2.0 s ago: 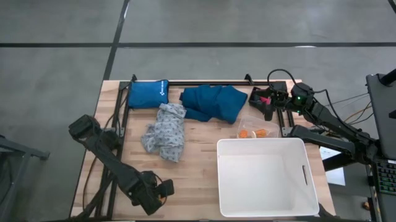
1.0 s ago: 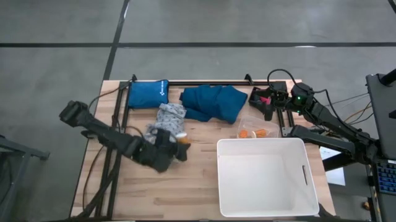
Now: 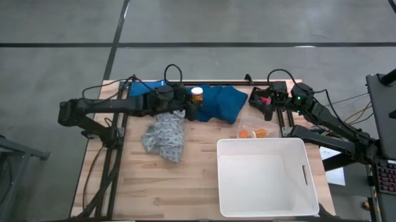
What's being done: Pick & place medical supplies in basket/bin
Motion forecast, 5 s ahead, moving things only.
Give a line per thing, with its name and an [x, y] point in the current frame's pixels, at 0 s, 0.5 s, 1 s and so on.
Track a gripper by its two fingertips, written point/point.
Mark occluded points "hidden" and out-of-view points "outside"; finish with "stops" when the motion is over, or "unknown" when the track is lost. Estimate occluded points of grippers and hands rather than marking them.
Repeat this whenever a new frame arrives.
orange pill bottle with white cap: [197, 95] [205, 93] [215, 91] [226, 89] [232, 94] [233, 97] [229, 93] [239, 105] [249, 113] [248, 118] [248, 123]
robot's left gripper: [199, 97]/[204, 101] [205, 92]/[210, 98] [216, 90]/[221, 95] [228, 90]/[231, 95] [234, 95]/[236, 100] [234, 98]/[237, 104] [230, 95]/[233, 100] [241, 104]/[243, 110] [251, 114]/[254, 119] [251, 119]/[253, 125] [248, 125]/[250, 131]

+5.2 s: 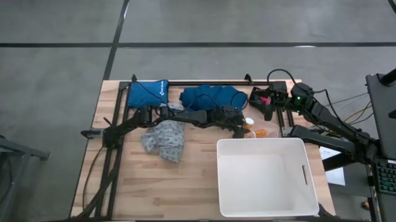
robot's left gripper: [248, 125]/[250, 131] [247, 126]/[250, 132] [247, 125]/[250, 133] [247, 125]/[250, 133] [249, 120]/[252, 129] [246, 110]/[249, 118] [232, 98]/[236, 106] [213, 95]/[221, 101] [189, 99]/[198, 104] [167, 101]/[177, 104] [160, 104]/[172, 106]

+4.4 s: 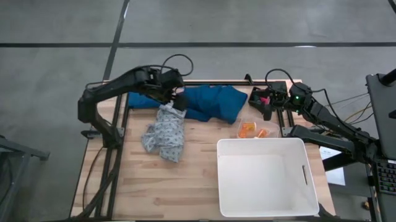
robot's left gripper: [170, 100]/[180, 104] [160, 104]/[171, 106] [162, 103]/[173, 106] [165, 102]/[175, 105] [165, 102]/[175, 105] [162, 102]/[174, 103] [159, 102]/[175, 104] [163, 106]/[179, 109] [167, 118]/[181, 121] [168, 125]/[182, 126] [171, 128]/[184, 128]

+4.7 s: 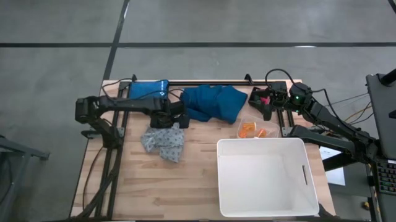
gray patterned hospital gown: [165, 134] [163, 135] [161, 135] [159, 135] [157, 135] [156, 135] stops
robot's left gripper: [169, 127]/[182, 127] [171, 128]/[184, 128] [162, 130]/[175, 131] [158, 131]/[171, 132] [157, 130]/[171, 132] [153, 134]/[167, 134] [154, 133]/[168, 133] [154, 132]/[168, 132] stops

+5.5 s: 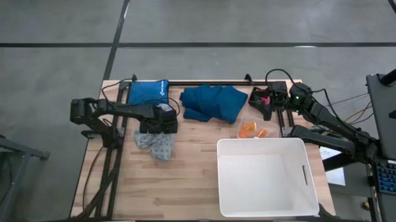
gray patterned hospital gown: [157, 132] [165, 129] [174, 123] [190, 102] [199, 102] [207, 107] [219, 114] [227, 133] [228, 154] [232, 161] [236, 161]
robot's left gripper: [160, 131]/[166, 131] [164, 130]/[170, 130] [175, 124]/[181, 124] [187, 102]/[192, 105] [205, 91]/[208, 96] [210, 101]/[212, 107] [219, 114]/[223, 119] [231, 128]/[235, 134] [229, 155]/[231, 162] [238, 156]/[241, 160] [248, 155]/[252, 158]

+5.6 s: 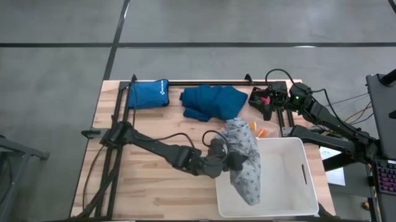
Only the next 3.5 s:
gray patterned hospital gown: [241, 160] [238, 161] [235, 163] [233, 165] [233, 169] [233, 174] [236, 176] [238, 179]
robot's left gripper: [242, 159]/[247, 159] [244, 156]/[249, 157] [242, 156]/[247, 157] [233, 159]/[239, 159] [232, 170]/[237, 169] [232, 173]/[238, 172] [231, 173]/[241, 171] [232, 171]/[242, 170]

